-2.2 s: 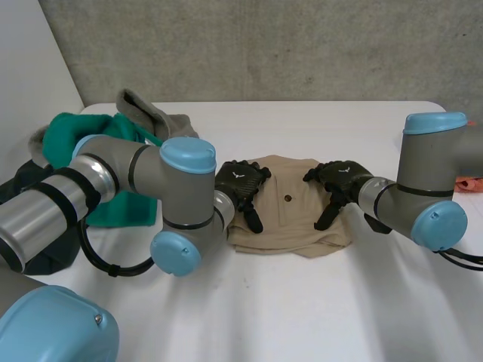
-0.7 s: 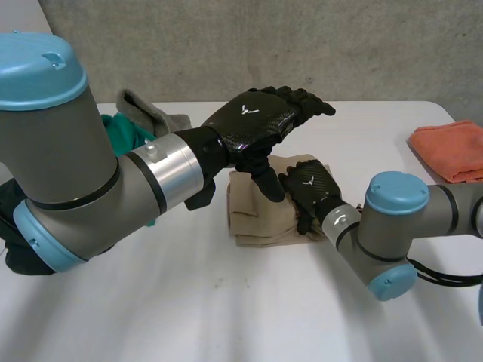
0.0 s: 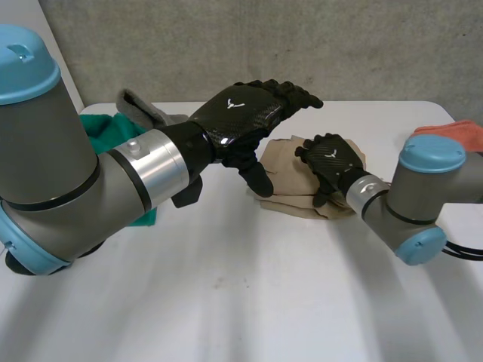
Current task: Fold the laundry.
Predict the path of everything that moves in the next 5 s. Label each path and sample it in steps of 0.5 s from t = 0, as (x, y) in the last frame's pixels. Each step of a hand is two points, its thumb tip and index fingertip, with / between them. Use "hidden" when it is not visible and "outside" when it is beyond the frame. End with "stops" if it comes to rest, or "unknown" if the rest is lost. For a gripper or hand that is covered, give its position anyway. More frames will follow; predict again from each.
khaki shorts: (311, 178) (312, 178) (315, 171) (356, 115) (444, 89) (454, 122) (462, 148) stops
green towel: (112, 167) (112, 167) (112, 167) (112, 167) (112, 167) (112, 167) (112, 167) (112, 167) (115, 166) (269, 201) (342, 259)
left robot hand: (267, 195)/(321, 104) (267, 198)/(320, 109) (266, 203)/(319, 116) (263, 201)/(315, 113) (258, 193)/(308, 104) (257, 185)/(305, 93) (255, 169)/(302, 72) (177, 113)/(195, 27) (109, 149)/(122, 111) (257, 187)/(279, 115) (229, 182)/(249, 107)
right robot hand: (317, 204)/(297, 153) (325, 220)/(303, 167) (332, 190)/(316, 155) (382, 114)/(366, 78) (478, 81)/(470, 47) outside outside (394, 87)/(401, 25) (347, 207)/(328, 144) (367, 204)/(351, 139) (393, 208)/(374, 145)

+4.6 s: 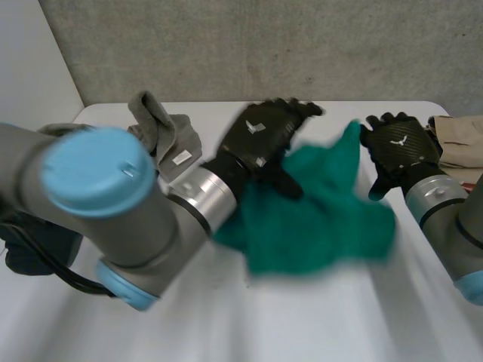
green towel: (308, 210) (351, 271) (351, 271) (344, 271) (323, 269) (284, 84) (283, 176) (285, 214) (286, 216) (283, 221) (277, 230)
left robot hand: (297, 195)/(321, 112) (212, 179)/(231, 106) (259, 223)/(281, 181) (254, 213)/(282, 174) (232, 182)/(265, 135) (204, 52)/(217, 29) (233, 220)/(254, 182) (211, 216)/(236, 163) (203, 216)/(229, 170) (207, 229)/(233, 188) (203, 221)/(230, 174)
right robot hand: (374, 197)/(361, 132) (398, 211)/(377, 149) (400, 241)/(377, 180) (385, 245)/(357, 190) (334, 257)/(307, 215) (359, 78)/(348, 54) (353, 198)/(332, 163) (378, 226)/(353, 175) (390, 232)/(365, 183) (390, 239)/(365, 197) (392, 235)/(365, 197)

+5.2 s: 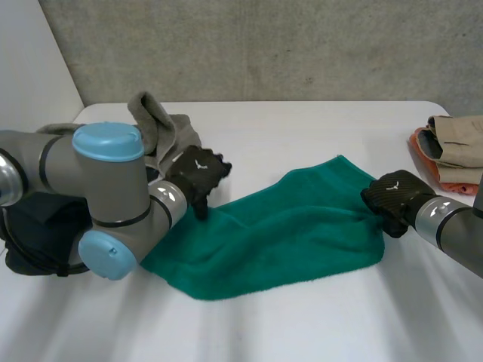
green towel: (275, 234) (275, 233) (278, 89) (276, 120) (272, 166) (270, 172) (282, 215) (294, 229) (290, 214) (288, 210) (279, 213)
left robot hand: (202, 217)/(229, 169) (204, 228)/(227, 195) outside (169, 164)/(182, 121) (170, 204)/(185, 162) (165, 212)/(179, 170) (142, 291)/(166, 249) (166, 249)/(188, 214) (188, 176)/(202, 145) (183, 190)/(200, 131) (167, 192)/(182, 123)
right robot hand: (392, 234)/(365, 198) (393, 228)/(365, 191) outside (383, 164)/(361, 127) (377, 199)/(370, 160) (380, 220)/(374, 193) (442, 265)/(418, 235) (437, 237)/(411, 209) (407, 186)/(392, 157) (422, 222)/(401, 169) (361, 234)/(334, 184)

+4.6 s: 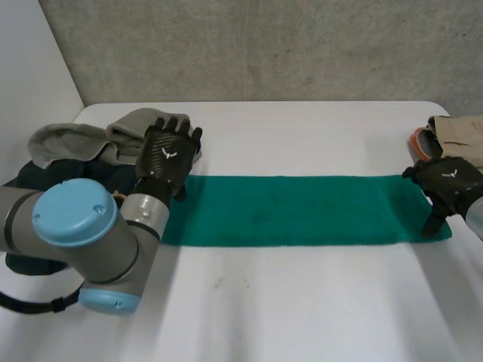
green towel: (288, 210) (277, 213) (265, 216) (259, 218) (260, 219) (260, 219) (260, 219) (261, 221) (263, 225) (265, 230) (266, 232)
left robot hand: (181, 198)/(198, 130) (163, 191)/(177, 121) (145, 185)/(156, 112) (162, 187)/(174, 113) (210, 209)/(227, 140) (211, 219)/(226, 155) (203, 206)/(215, 146) (210, 205)/(220, 146) (225, 207)/(235, 142) (240, 209)/(250, 138) (241, 235)/(252, 166)
right robot hand: (427, 234)/(405, 174) (344, 234)/(316, 186) (261, 235)/(227, 198) (248, 231)/(217, 187) (312, 237)/(291, 177) (325, 258)/(304, 204) (327, 255)/(305, 203) (325, 246)/(303, 194) (314, 232)/(295, 175) (302, 217)/(286, 156) (305, 224)/(285, 166)

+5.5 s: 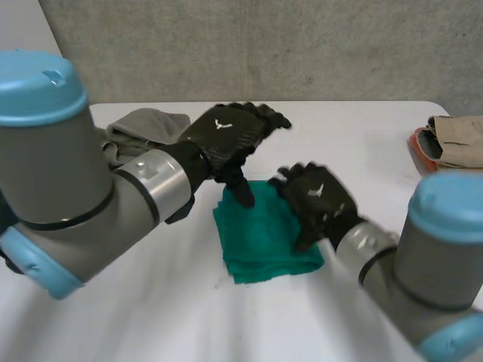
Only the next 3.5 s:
green towel: (266, 232) (266, 232) (298, 178) (330, 124) (442, 85) (472, 120) (472, 130) (471, 130)
left robot hand: (249, 204)/(289, 125) (257, 234)/(308, 157) (246, 223)/(296, 146) (235, 213)/(283, 134) (233, 212)/(280, 133) (230, 208)/(274, 129) (229, 198)/(274, 116) (229, 192)/(274, 108)
right robot hand: (299, 248)/(269, 182) (289, 279)/(260, 216) (318, 203)/(294, 150) (346, 127)/(328, 83) outside outside outside outside

